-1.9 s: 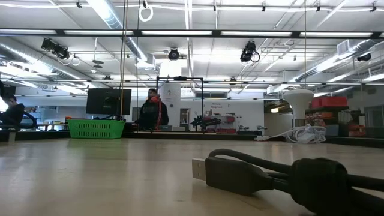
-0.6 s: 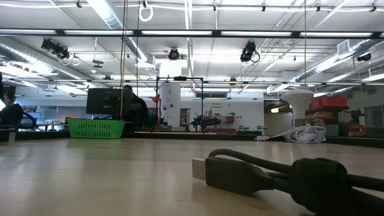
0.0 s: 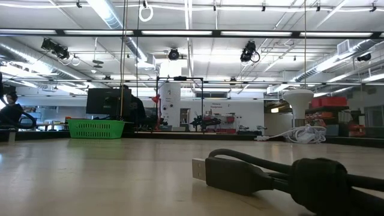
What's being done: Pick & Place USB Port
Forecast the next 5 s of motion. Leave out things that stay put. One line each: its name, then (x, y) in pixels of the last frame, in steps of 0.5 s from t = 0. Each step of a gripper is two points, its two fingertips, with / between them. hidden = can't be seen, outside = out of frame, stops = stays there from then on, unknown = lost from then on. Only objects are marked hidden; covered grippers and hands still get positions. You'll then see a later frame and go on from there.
small black cable bundle: hidden hidden hidden (116, 48) (97, 77) (95, 100) (99, 110) (100, 114) (99, 118) (99, 122) (100, 126)
robot's left gripper: outside outside outside (120, 41)/(121, 41) (104, 71)/(104, 71) (107, 98)/(107, 98) (108, 100)/(108, 100) (106, 103)/(106, 103) (106, 111)/(106, 111) (105, 117)/(105, 118) (106, 111)/(105, 113)

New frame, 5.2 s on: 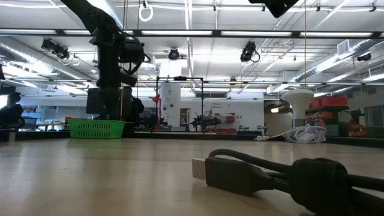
black USB cable with strap: (300, 182) (300, 182) (300, 182) (300, 182) (300, 182) (300, 182) (299, 185) (296, 187) (280, 187) (258, 173) (252, 92)
robot's left gripper: (110, 109)/(110, 110) (105, 108)/(105, 111) (117, 109)/(118, 109) (133, 96)/(131, 93) (136, 81)/(133, 77) (146, 66)/(145, 61) (145, 64)/(144, 59) (145, 64)/(144, 60) (146, 64)/(145, 60) (146, 65)/(145, 60) (150, 60)/(149, 54)
robot's right gripper: outside outside/(256, 6) outside/(256, 6) outside/(234, 10) (320, 85)/(293, 110) (364, 125)/(326, 150) (330, 122)/(304, 149) (332, 180)/(304, 199) (311, 181)/(287, 199) outside (257, 97)/(257, 98)

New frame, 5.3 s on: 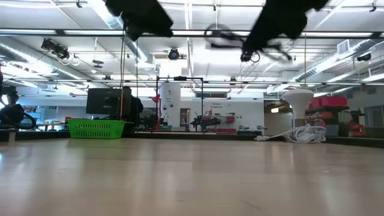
black USB cable with strap: (248, 44) hidden hidden hidden (183, 18) (108, 73) (100, 81) (101, 87) (98, 100) (94, 112) (94, 116)
robot's left gripper: (171, 32)/(170, 23) outside outside outside outside (123, 63)/(123, 64) (113, 74)/(113, 75) (111, 81)/(111, 82) (114, 88)/(114, 88) (107, 108)/(107, 109) (105, 111)/(105, 112)
robot's right gripper: (252, 46)/(252, 47) outside outside outside outside outside/(268, 3) outside outside outside outside outside

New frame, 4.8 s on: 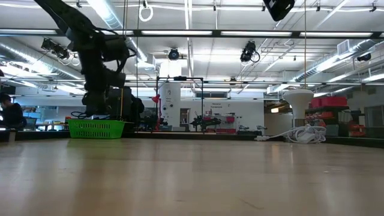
black USB cable with strap: (94, 115) (94, 119) (97, 124) stops
robot's left gripper: (105, 110)/(105, 110) (106, 111)/(106, 112) (106, 108)/(106, 112) (136, 87)/(136, 88) (128, 48)/(126, 44) (113, 41)/(112, 39) (109, 51)/(109, 51) (101, 71)/(101, 71) (95, 71)/(95, 71) stops
robot's right gripper: outside outside outside (235, 13)/(233, 20) (209, 44)/(210, 47) (205, 52)/(208, 55) (242, 54)/(244, 58) (264, 65)/(263, 70) (273, 82)/(271, 88) (276, 95)/(274, 100) (276, 93)/(274, 99)

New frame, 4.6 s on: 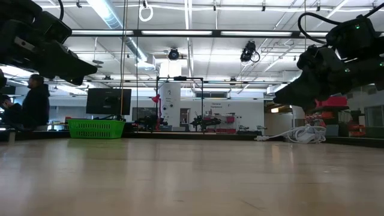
robot's left gripper: (94, 71)/(94, 70) (94, 67)/(94, 67) (93, 39)/(93, 39) (93, 39)/(92, 39) (93, 39)/(92, 39) (94, 40)/(93, 39) (97, 42)/(96, 42) (95, 41)/(94, 40) (95, 44)/(94, 44) (84, 42)/(83, 42) (85, 37)/(84, 36)
robot's right gripper: (276, 94)/(274, 100) (276, 88)/(274, 94) (287, 31)/(283, 40) outside outside outside (322, 40)/(311, 47) stops

